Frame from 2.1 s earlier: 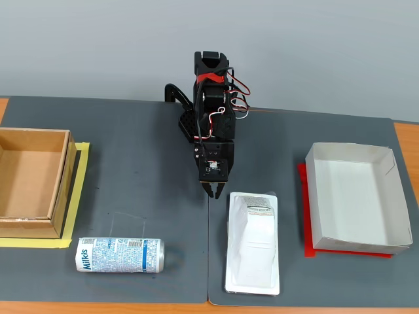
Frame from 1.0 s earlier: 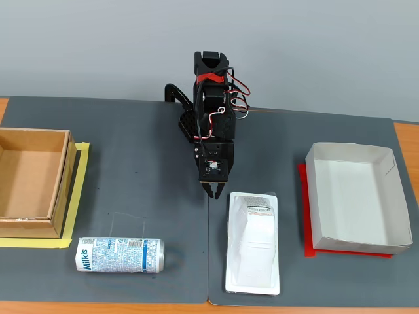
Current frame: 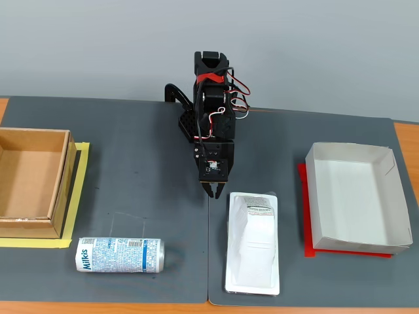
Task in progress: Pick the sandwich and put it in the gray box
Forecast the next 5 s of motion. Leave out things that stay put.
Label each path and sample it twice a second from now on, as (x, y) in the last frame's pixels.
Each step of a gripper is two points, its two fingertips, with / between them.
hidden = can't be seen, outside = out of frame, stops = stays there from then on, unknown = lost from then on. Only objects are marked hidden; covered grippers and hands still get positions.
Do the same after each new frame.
gripper: (214, 198)/(214, 198) (214, 198)/(214, 198) (216, 198)/(216, 198) (228, 190)/(228, 190) (247, 178)/(247, 178) (255, 175)/(255, 175) (264, 175)/(264, 175) (271, 192)/(254, 195) (280, 204)/(253, 209) (283, 200)/(250, 208) (281, 200)/(242, 209)

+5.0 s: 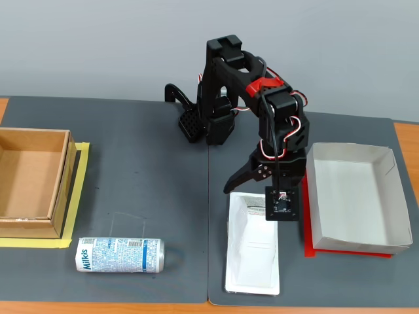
white packaged sandwich: (253, 243) (253, 243) (253, 243) (253, 243) (255, 243) (259, 245) (265, 244) (270, 238) (277, 223) (310, 204) (360, 183)
gripper: (281, 200)/(242, 209) (283, 216)/(244, 224) (284, 228)/(246, 236) (281, 234)/(246, 242) (281, 235)/(250, 242) (283, 234)/(263, 239) (284, 234)/(270, 237) (286, 215)/(271, 219) (290, 194)/(275, 199) (320, 168)/(304, 174) (368, 141)/(354, 151)

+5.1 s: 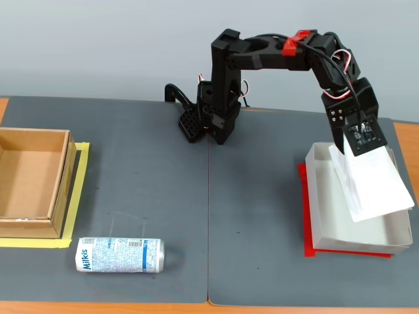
white packaged sandwich: (370, 179) (383, 184) (372, 191) (358, 201) stops
gripper: (370, 143)/(357, 153) (385, 151)/(371, 160) (385, 149)/(367, 162) (382, 151)/(362, 168) (319, 165)/(312, 168) (262, 162)/(261, 162) (237, 177)/(237, 177) (209, 191)/(209, 191) (207, 196)/(207, 196) stops

